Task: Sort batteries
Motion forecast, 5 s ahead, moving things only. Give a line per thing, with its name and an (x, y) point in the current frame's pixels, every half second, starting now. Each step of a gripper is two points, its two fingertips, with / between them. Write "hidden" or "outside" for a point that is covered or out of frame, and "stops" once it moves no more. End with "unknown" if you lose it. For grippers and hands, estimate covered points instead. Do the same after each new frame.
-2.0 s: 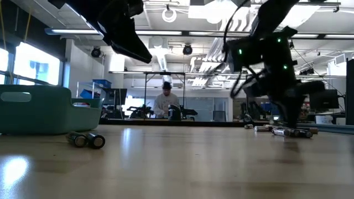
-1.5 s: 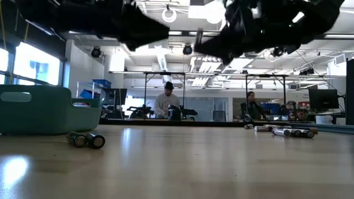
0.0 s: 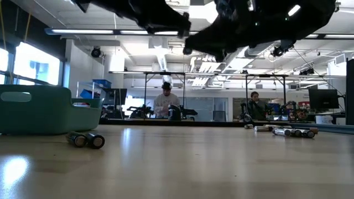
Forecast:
silver battery: (263, 129) (263, 129) (263, 129) (263, 129) (263, 129) (262, 129) (262, 129) (237, 93) (207, 48) (189, 16) (189, 11)
robot's left gripper: (190, 27)/(190, 26) (79, 78)/(79, 78) (53, 111)/(52, 112) (46, 118)/(44, 119) (83, 90)/(85, 90) (150, 48)/(151, 44) (149, 54)/(150, 52) (167, 59)/(169, 57) (199, 24)/(199, 18) (196, 12)/(197, 4) (191, 3)/outside
robot's right gripper: (186, 44)/(185, 48) (188, 61)/(190, 68) (188, 60)/(190, 67) (188, 60)/(190, 67) (235, 91)/(237, 94) (256, 119)/(258, 117) (264, 136)/(265, 135) (202, 90)/(202, 90) (190, 32)/(190, 33) (188, 11)/(187, 11) (187, 3)/(187, 4)

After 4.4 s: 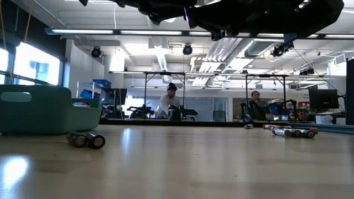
silver battery: (189, 17) (189, 12) (189, 8) (189, 7) (186, 9) (151, 30) (87, 66) hidden hidden hidden hidden
robot's left gripper: (196, 12)/(196, 5) (191, 6)/(191, 2) outside outside (193, 2)/outside (172, 17)/(172, 17) (86, 74)/(86, 74) (60, 106)/(60, 106) (58, 116)/(57, 117) (75, 107)/(74, 107) (154, 43)/(156, 40)
robot's right gripper: (188, 14)/(187, 14) (187, 5)/(187, 6) (188, 6)/(187, 7) (188, 4)/(187, 5) (187, 4)/(187, 5) (184, 26)/(185, 31) (184, 31)/(186, 37) (185, 33)/(186, 38) (185, 36)/(186, 41) (195, 38)/(197, 44) (235, 99)/(243, 102)

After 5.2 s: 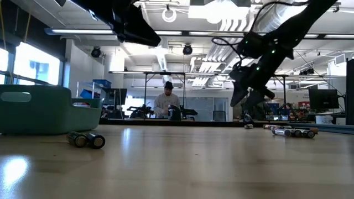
silver battery: (249, 127) (249, 127) (249, 127) (243, 127) (222, 96) (204, 68) (202, 55) (199, 58) (175, 58) (152, 59) hidden
robot's left gripper: (158, 45)/(160, 42) (158, 66)/(160, 66) (158, 66)/(159, 65) (158, 66)/(159, 65) (159, 67)/(161, 66) (174, 32)/(171, 34) (201, 45)/(197, 51) (203, 55)/(201, 58) (203, 52)/(203, 53) (168, 63)/(167, 64) (66, 74)/(66, 74)
robot's right gripper: (231, 105)/(242, 109) (239, 126)/(252, 123) (240, 128)/(250, 126) (244, 128)/(245, 127) (217, 92)/(218, 93) (203, 67)/(202, 67) (200, 55)/(200, 56) (202, 57)/(201, 58) (204, 56)/(202, 58) (203, 77)/(204, 80) (202, 76)/(203, 79)

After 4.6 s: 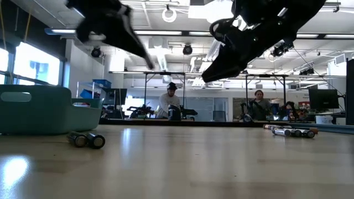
silver battery: (305, 133) (305, 133) (305, 133) (305, 133) (305, 133) (307, 133) (313, 134) (299, 119) (270, 96) (234, 46) (229, 42)
silver battery: (281, 132) (281, 132) (281, 132) (281, 132) (281, 132) (278, 132) (272, 132) (257, 132) (240, 131) (227, 130) (218, 130)
robot's left gripper: (149, 55)/(148, 56) (56, 86)/(55, 86) (64, 106)/(63, 106) (69, 114)/(66, 116) (125, 62)/(129, 61) (150, 60)/(153, 61) (150, 64)/(153, 64) (150, 64)/(153, 65) (153, 64)/(157, 64) (200, 30)/(201, 29) (225, 32)/(225, 27)
robot's right gripper: (202, 77)/(204, 80) (202, 76)/(203, 79) (202, 76)/(203, 79) (203, 77)/(204, 81) (252, 101)/(258, 105) (298, 116)/(308, 117) (301, 132)/(311, 131) (313, 137)/(318, 135) (280, 110)/(280, 110) (232, 46)/(231, 48) (223, 40)/(221, 42)

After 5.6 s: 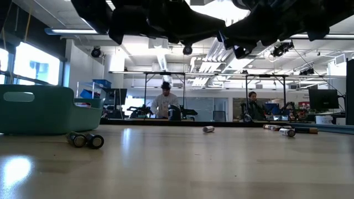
silver battery: (223, 36) (226, 29) (218, 38) (137, 67) (73, 88) hidden hidden hidden hidden hidden hidden
silver battery: (209, 129) (205, 129) (201, 129) (203, 129) (204, 129) (204, 129) (204, 129) (203, 129) (203, 129) (188, 119) (172, 78)
robot's left gripper: (225, 30)/(224, 26) (227, 16)/(226, 15) (220, 25)/(219, 24) (142, 52)/(142, 52) (74, 102)/(74, 103) (61, 114)/(61, 115) (68, 105)/(68, 106) (113, 62)/(115, 58) (127, 62)/(128, 59) (142, 64)/(141, 64) (174, 49)/(175, 49)
robot's right gripper: (222, 35)/(221, 36) (222, 28)/(220, 31) (218, 47)/(213, 57) (220, 73)/(219, 79) (220, 70)/(218, 77) (220, 70)/(218, 78) (221, 74)/(221, 82) (213, 105)/(210, 106) (210, 133)/(203, 129) (194, 128)/(193, 128) (167, 70)/(166, 71)

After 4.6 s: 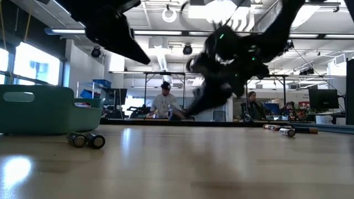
silver battery: (181, 114) (170, 69) (164, 40) (164, 37) (164, 36) hidden hidden hidden hidden hidden hidden
silver battery: (287, 132) (287, 132) (287, 132) (287, 132) (287, 132) (287, 132) (287, 132) (287, 132) (287, 132) (265, 114) (229, 84)
robot's left gripper: (149, 62)/(149, 63) (172, 46)/(174, 45) (162, 36)/(160, 30) (164, 31)/(163, 27) (164, 29)/(163, 28) (112, 54)/(111, 54) (63, 105)/(62, 106) (64, 115)/(62, 116) (85, 88)/(85, 91) (142, 58)/(146, 57) (145, 67)/(148, 66)
robot's right gripper: (184, 114)/(183, 115) (166, 63)/(166, 64) (166, 43)/(165, 43) (166, 40)/(166, 41) (166, 44)/(166, 46) (176, 89)/(178, 93) (175, 87)/(177, 91) (175, 87)/(177, 92) (192, 87)/(193, 92) (270, 114)/(283, 116) (279, 139)/(284, 139)

